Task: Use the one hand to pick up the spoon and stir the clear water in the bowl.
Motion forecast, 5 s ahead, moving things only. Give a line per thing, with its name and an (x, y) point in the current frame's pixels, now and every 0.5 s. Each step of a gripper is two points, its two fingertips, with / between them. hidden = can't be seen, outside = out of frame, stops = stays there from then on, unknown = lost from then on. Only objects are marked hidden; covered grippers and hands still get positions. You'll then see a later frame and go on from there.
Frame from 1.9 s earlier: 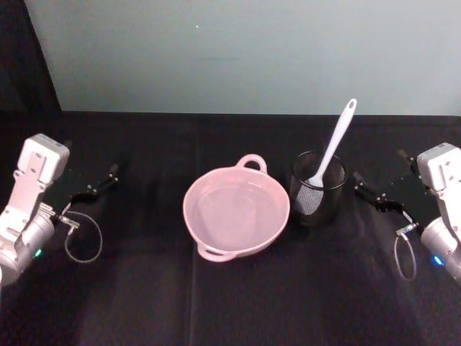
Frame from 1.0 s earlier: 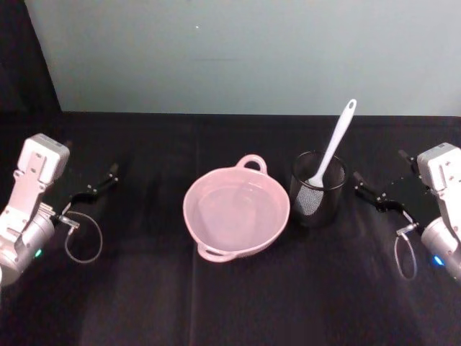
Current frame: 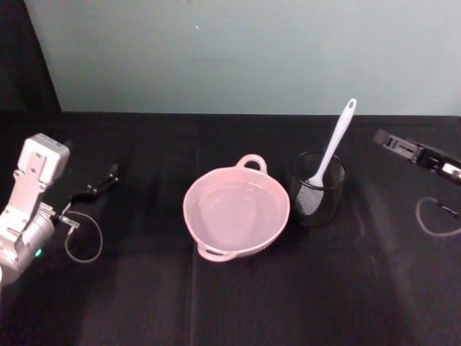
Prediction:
white spatula spoon: (326, 161) (326, 161) (326, 161) (326, 161) (326, 161) (326, 160) (331, 153) (350, 96) (292, 122) (254, 156) (233, 187)
robot's right gripper: (378, 137)/(406, 143) (340, 132)/(366, 138) (328, 125)/(353, 128) (324, 122)/(349, 126) (327, 123)/(344, 125) (335, 124)/(340, 125) (339, 118)/(343, 117) (352, 62)/(356, 59) (285, 61)/(289, 57) (255, 128)/(258, 124) (230, 163)/(233, 158)

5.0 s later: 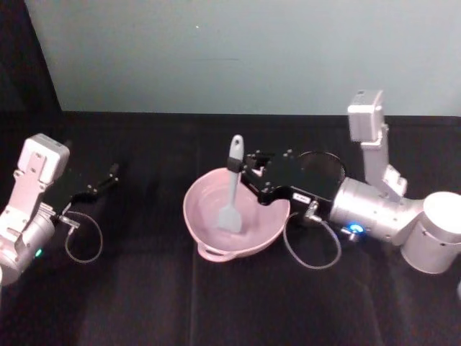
white spatula spoon: (233, 187) (225, 159) (256, 159) (256, 153) (256, 148) (248, 150) (226, 164) (220, 174) (237, 179) (247, 174) (246, 153)
robot's right gripper: (230, 163)/(233, 158) (219, 137)/(223, 132) (251, 134)/(255, 130) (222, 163)/(226, 159) (221, 131)/(225, 128) (256, 128)/(261, 125) (220, 161)/(224, 157) (214, 129)/(219, 126) (257, 127)/(262, 123) (220, 162)/(224, 157) (219, 123)/(223, 120)

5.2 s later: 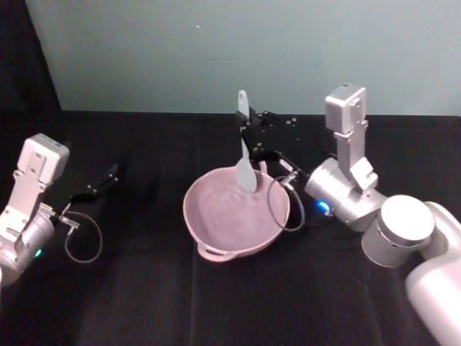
white spatula spoon: (245, 145) (253, 174) (242, 164) (237, 159) (242, 175) (215, 179) (243, 150) (245, 176) (219, 179) (228, 155) (233, 154)
robot's right gripper: (237, 116)/(242, 113) (247, 146)/(251, 142) (202, 157)/(206, 153) (234, 125)/(239, 121) (234, 155)/(238, 151) (198, 149)/(202, 145) (233, 115)/(238, 112) (242, 146)/(247, 142) (202, 152)/(206, 148) (211, 119)/(216, 116) (250, 127)/(255, 123)

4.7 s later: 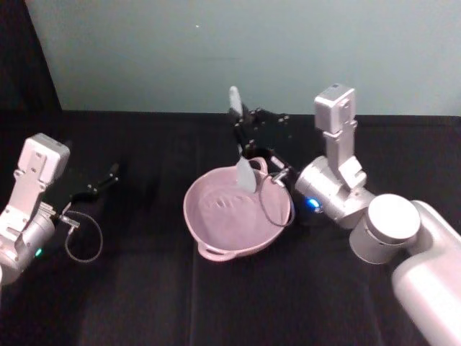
white spatula spoon: (241, 143) (227, 162) (217, 172) (256, 149) (235, 190) (226, 166) (242, 164) (229, 177) (222, 161) (226, 158) (220, 178)
robot's right gripper: (233, 113)/(238, 109) (240, 145)/(245, 141) (207, 142)/(212, 139) (248, 119)/(253, 115) (226, 160)/(230, 156) (200, 143)/(204, 139) (245, 124)/(249, 120) (221, 159)/(225, 155) (204, 129)/(209, 125) (242, 117)/(247, 114) (224, 153)/(229, 149)

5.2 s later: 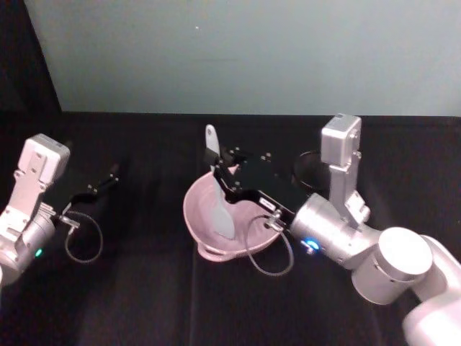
white spatula spoon: (218, 186) (223, 157) (248, 156) (240, 155) (222, 152) (221, 158) (231, 169) (231, 159) (266, 117) (321, 93) (327, 115)
robot's right gripper: (206, 154)/(210, 150) (208, 124)/(213, 121) (241, 122)/(246, 118) (226, 145)/(231, 141) (196, 138)/(201, 134) (228, 109)/(233, 105) (237, 136)/(242, 132) (223, 126)/(228, 123) (272, 69)/(277, 68) (342, 51)/(346, 51) (351, 74)/(355, 75)

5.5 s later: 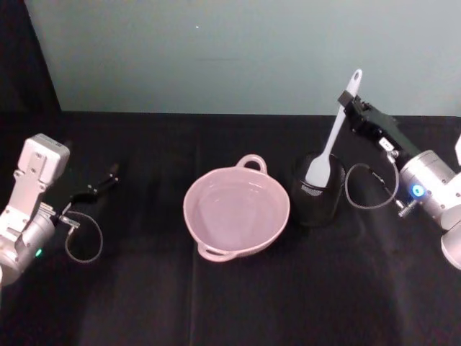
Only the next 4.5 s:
white spatula spoon: (333, 136) (326, 152) (323, 158) (322, 162) stops
robot's right gripper: (343, 98)/(346, 98) (333, 114)/(337, 114) (329, 122)/(333, 122) (327, 124)/(331, 125) (320, 123)/(336, 123) (314, 123)/(342, 124) (314, 128)/(346, 124) (323, 129)/(361, 115) (358, 131)/(400, 115) (394, 146)/(441, 135)

